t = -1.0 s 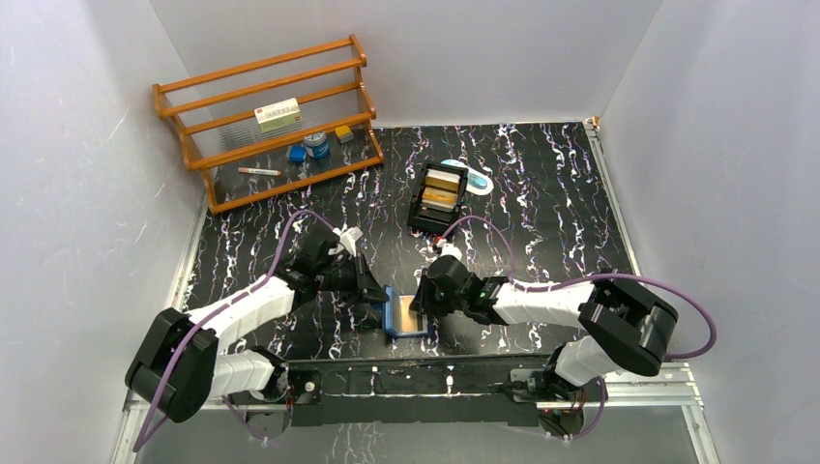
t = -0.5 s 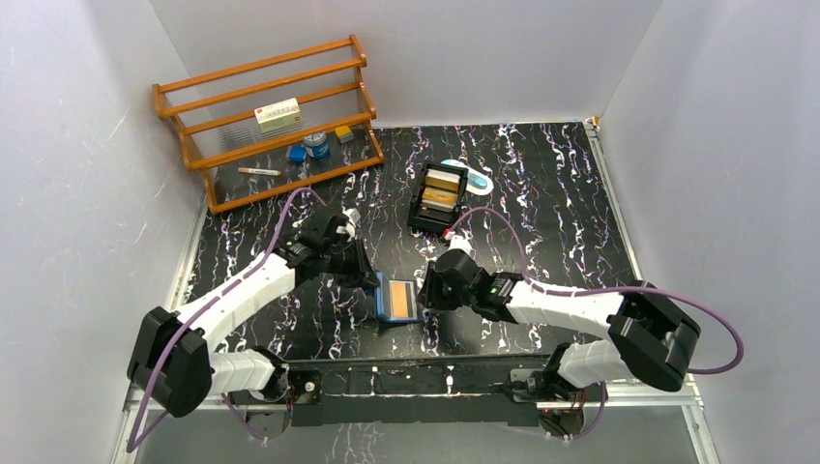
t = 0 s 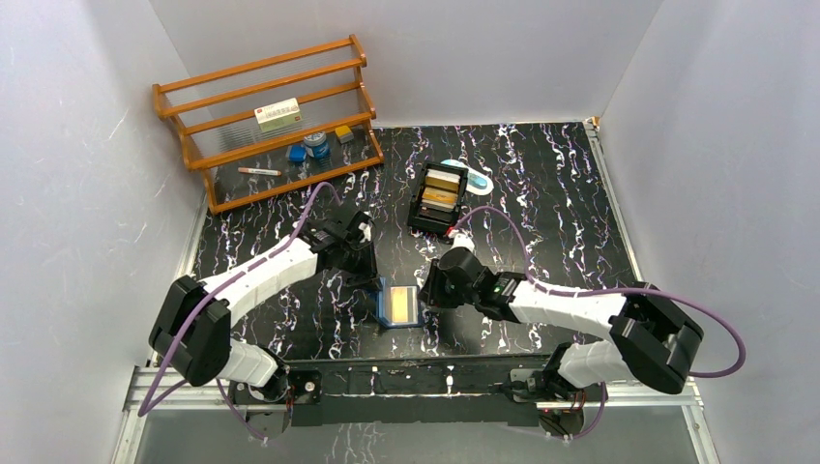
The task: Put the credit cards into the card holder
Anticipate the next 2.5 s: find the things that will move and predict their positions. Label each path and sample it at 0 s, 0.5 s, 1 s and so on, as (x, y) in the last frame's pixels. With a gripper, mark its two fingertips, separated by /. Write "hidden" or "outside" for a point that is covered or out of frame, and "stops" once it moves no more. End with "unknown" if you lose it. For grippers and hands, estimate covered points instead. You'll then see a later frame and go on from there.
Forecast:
robot's right gripper: (419, 295)/(427, 296) (399, 297)/(411, 299) (399, 290)/(411, 291) (404, 281)/(417, 281) (391, 290)/(405, 290) (404, 295)/(416, 295)

